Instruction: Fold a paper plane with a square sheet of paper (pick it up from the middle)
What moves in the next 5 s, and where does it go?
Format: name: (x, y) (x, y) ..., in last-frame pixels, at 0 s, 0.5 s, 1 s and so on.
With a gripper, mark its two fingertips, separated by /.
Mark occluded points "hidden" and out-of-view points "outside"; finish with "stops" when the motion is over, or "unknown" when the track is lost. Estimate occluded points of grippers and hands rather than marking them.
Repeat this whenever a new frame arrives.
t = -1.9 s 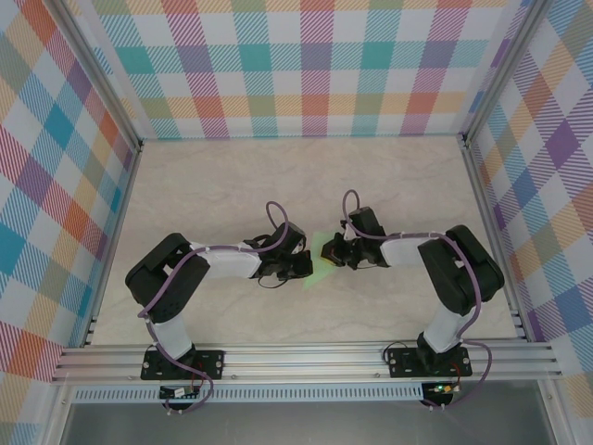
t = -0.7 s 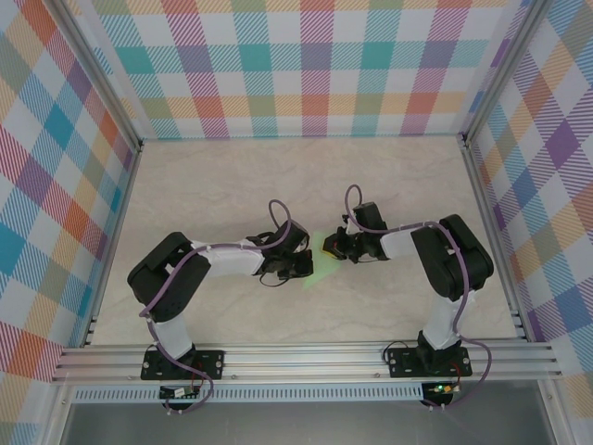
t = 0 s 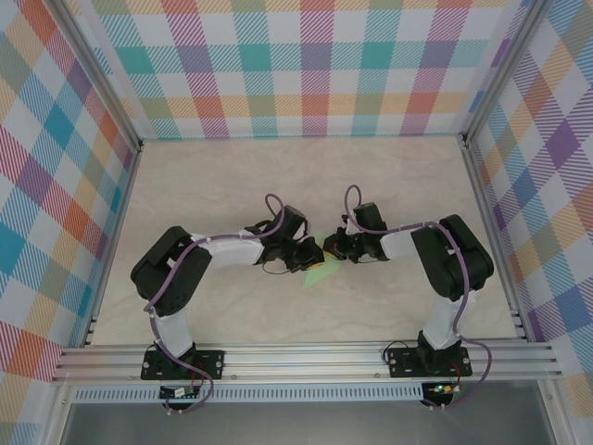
robot's left gripper: (321, 263)/(324, 262) (319, 273)/(321, 272) (310, 285)/(312, 284) (295, 291)/(297, 291) (296, 275)/(298, 275) (294, 275)/(297, 274) (293, 276)/(296, 276) (292, 278)/(295, 277) (295, 272)/(297, 272) (310, 258)/(313, 258) (308, 261)/(311, 261)
robot's right gripper: (322, 250)/(322, 250) (322, 251)/(322, 251) (322, 250)/(322, 250) (322, 250)/(322, 250) (320, 254)/(320, 254) (319, 259)/(319, 259) (321, 261)/(321, 261) (323, 260)/(323, 260) (324, 245)/(328, 247) (336, 266)/(345, 271) (334, 267)/(343, 272)

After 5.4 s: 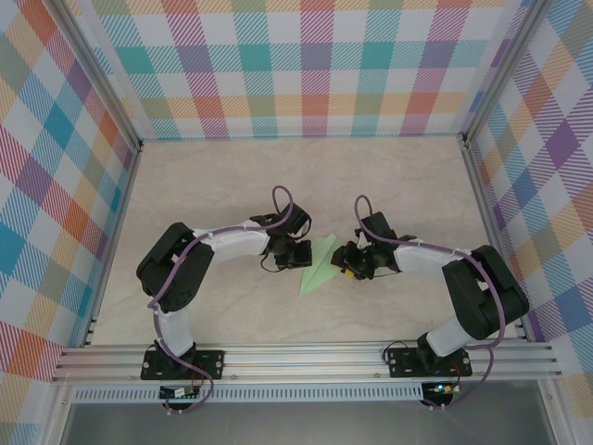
light green folded paper: (321, 261) (321, 262) (321, 262) (321, 262) (321, 262) (320, 262) (318, 261) (318, 259) (322, 250) (336, 248) (321, 264)
robot's left gripper: (306, 264)/(308, 264) (306, 267)/(308, 267) (306, 267)/(308, 267) (306, 267)/(308, 267) (306, 266)/(307, 266) (305, 266)/(307, 266) (304, 266)/(306, 265) (303, 265)/(305, 265) (292, 255)/(295, 255) (251, 258)/(258, 255) (210, 269)/(223, 259)
robot's right gripper: (332, 265)/(341, 270) (332, 265)/(340, 271) (332, 265)/(339, 270) (330, 262)/(338, 267) (327, 262)/(335, 268) (323, 259)/(330, 266) (319, 257)/(325, 263) (315, 257)/(319, 260) (320, 249)/(321, 249) (348, 240)/(350, 240) (298, 264)/(314, 258)

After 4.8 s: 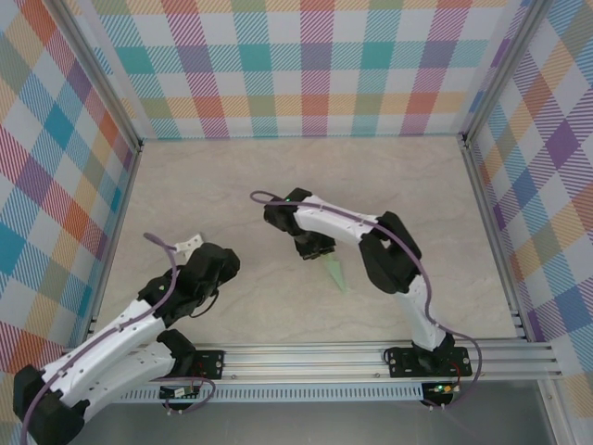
light green folded paper: (329, 261) (309, 268) (309, 268) (308, 268) (310, 268) (313, 269) stops
robot's left gripper: (219, 264)/(232, 256) (215, 276)/(231, 266) (238, 281)/(255, 273) (245, 278)/(264, 272) (249, 282)/(266, 275) (242, 292)/(266, 284) (233, 285)/(263, 280) (223, 280)/(254, 276) (224, 281)/(255, 277) (241, 279)/(270, 274) (252, 272)/(281, 266)
robot's right gripper: (325, 253)/(329, 252) (290, 255)/(321, 247) (313, 258)/(328, 261) (308, 256)/(315, 257) (318, 257)/(321, 259) (323, 248)/(336, 257) (336, 251)/(360, 262) (335, 265)/(360, 274) (322, 265)/(336, 269) (305, 263)/(316, 266) (311, 255)/(324, 259)

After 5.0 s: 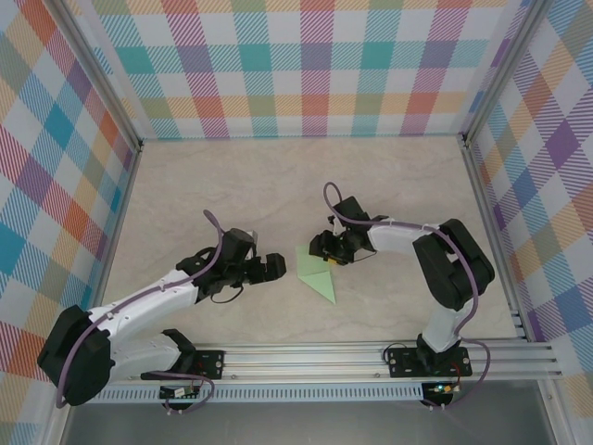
robot's left gripper: (252, 272)/(281, 266) (254, 277)/(282, 267) (263, 275)/(286, 264) (274, 272)/(295, 262) (276, 274)/(298, 264) (279, 273)/(300, 264) (282, 274)/(303, 264) (291, 274)/(312, 265) (311, 276)/(322, 272) (318, 272)/(318, 272) (318, 267)/(318, 267)
robot's right gripper: (311, 255)/(324, 259) (319, 257)/(332, 263) (327, 260)/(330, 261) (330, 275)/(332, 276) (333, 275)/(333, 275) (328, 273)/(328, 273) (332, 280)/(332, 280) (338, 286)/(338, 286) (338, 286)/(338, 286) (340, 276)/(345, 278) (328, 289)/(338, 285)

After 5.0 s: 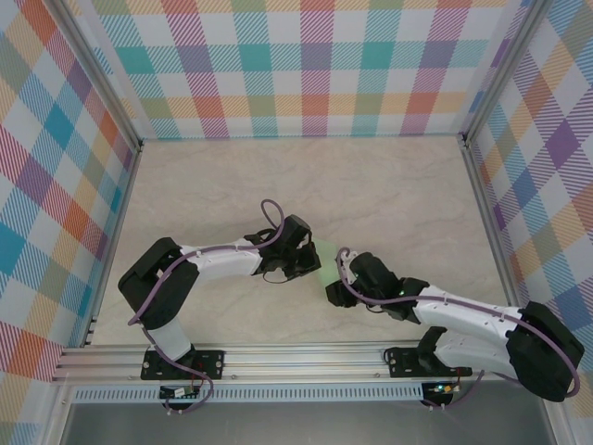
robot's left gripper: (318, 267)/(318, 267) (319, 266)/(319, 266) (319, 266)/(320, 266) (320, 266)/(320, 266) (317, 267)/(322, 264) (303, 262)/(323, 253) (302, 261)/(321, 252) (306, 262)/(322, 255) (323, 267)/(332, 262) (332, 267)/(340, 263) (332, 269)/(340, 265)
robot's right gripper: (328, 289)/(338, 285) (320, 291)/(330, 282) (323, 285)/(331, 278) (325, 285)/(331, 279) (330, 281)/(330, 281) (331, 280)/(332, 280) (334, 278)/(335, 277) (334, 282)/(335, 282) stops

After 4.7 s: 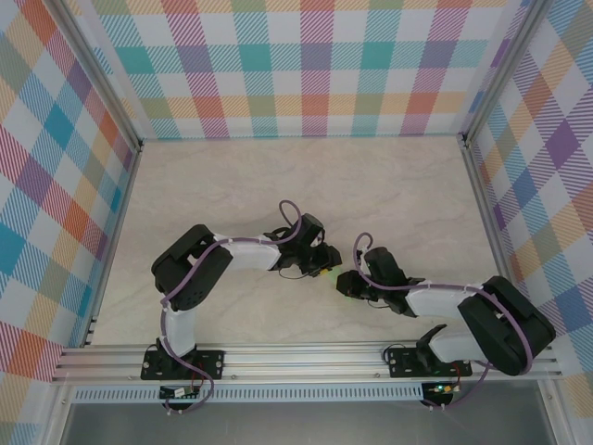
robot's right gripper: (336, 283)/(339, 284) (338, 285)/(343, 287) (342, 282)/(346, 283) (342, 289)/(345, 290) (342, 295)/(344, 295) (342, 296)/(346, 297) (343, 298)/(343, 298) (338, 302)/(339, 302) (336, 302)/(340, 302) (334, 303)/(344, 303) (337, 307)/(344, 306)

